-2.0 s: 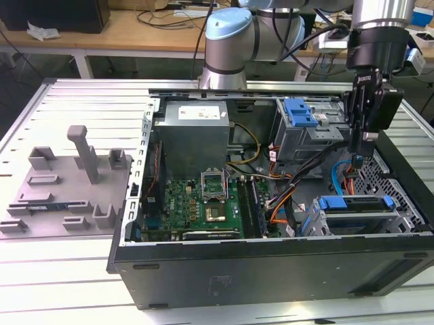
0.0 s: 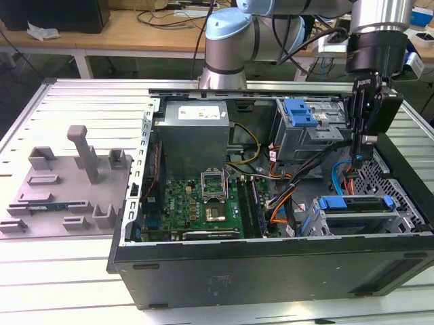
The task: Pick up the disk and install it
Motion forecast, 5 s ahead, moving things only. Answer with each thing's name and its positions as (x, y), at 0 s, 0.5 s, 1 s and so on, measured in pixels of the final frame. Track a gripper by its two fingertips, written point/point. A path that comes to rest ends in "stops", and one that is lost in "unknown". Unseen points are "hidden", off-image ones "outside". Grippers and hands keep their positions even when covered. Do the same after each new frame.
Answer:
gripper: (359, 157)/(364, 159) (360, 158)/(362, 159) (360, 159)/(362, 159) (360, 158)/(362, 159) (365, 157)/(367, 158) (365, 161)/(367, 162) (366, 165)/(368, 166) (370, 171)/(372, 172) (371, 176)/(373, 178) (368, 175)/(370, 177) (366, 172)/(368, 175)

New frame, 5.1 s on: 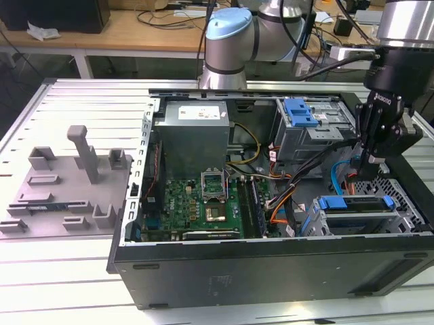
gripper: (365, 172)/(367, 174) (365, 172)/(367, 174) (367, 175)/(368, 177) (368, 177)/(369, 180) (370, 178)/(372, 180) (372, 178)/(374, 181) (374, 182)/(376, 185) stops

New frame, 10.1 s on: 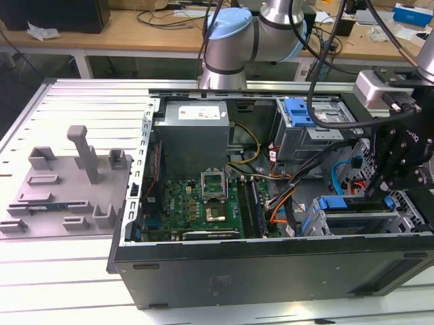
gripper: (374, 191)/(376, 195) (374, 192)/(376, 195) (374, 193)/(376, 196) (373, 193)/(375, 197) (373, 194)/(375, 197) (372, 195)/(374, 199) (374, 184)/(382, 198) (375, 182)/(383, 197) (375, 182)/(383, 196) (375, 182)/(383, 196) (376, 179)/(384, 193)

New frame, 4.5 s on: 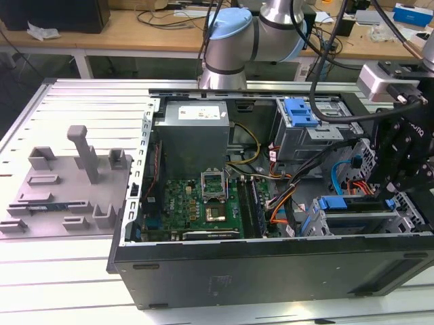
gripper: (375, 182)/(383, 196) (376, 179)/(384, 193) (383, 164)/(392, 177) (375, 147)/(384, 157) (370, 145)/(379, 155) (358, 148)/(367, 157) (356, 149)/(364, 159) (356, 153)/(365, 162) (355, 156)/(364, 165) (356, 159)/(359, 163) (354, 160)/(358, 164)

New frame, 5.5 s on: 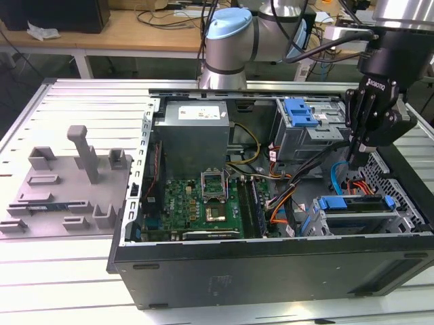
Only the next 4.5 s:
blue SATA data cable: (341, 173) (341, 173) (341, 173) (341, 174) (342, 176) (343, 178) (343, 179) stops
gripper: (354, 161)/(357, 165) (354, 161)/(357, 165) (354, 162)/(356, 164) (355, 163)/(357, 165) (357, 169)/(359, 171) (359, 173)/(361, 176) (361, 179)/(363, 182) (360, 178)/(362, 182) (362, 181)/(364, 184) (364, 184)/(365, 187)

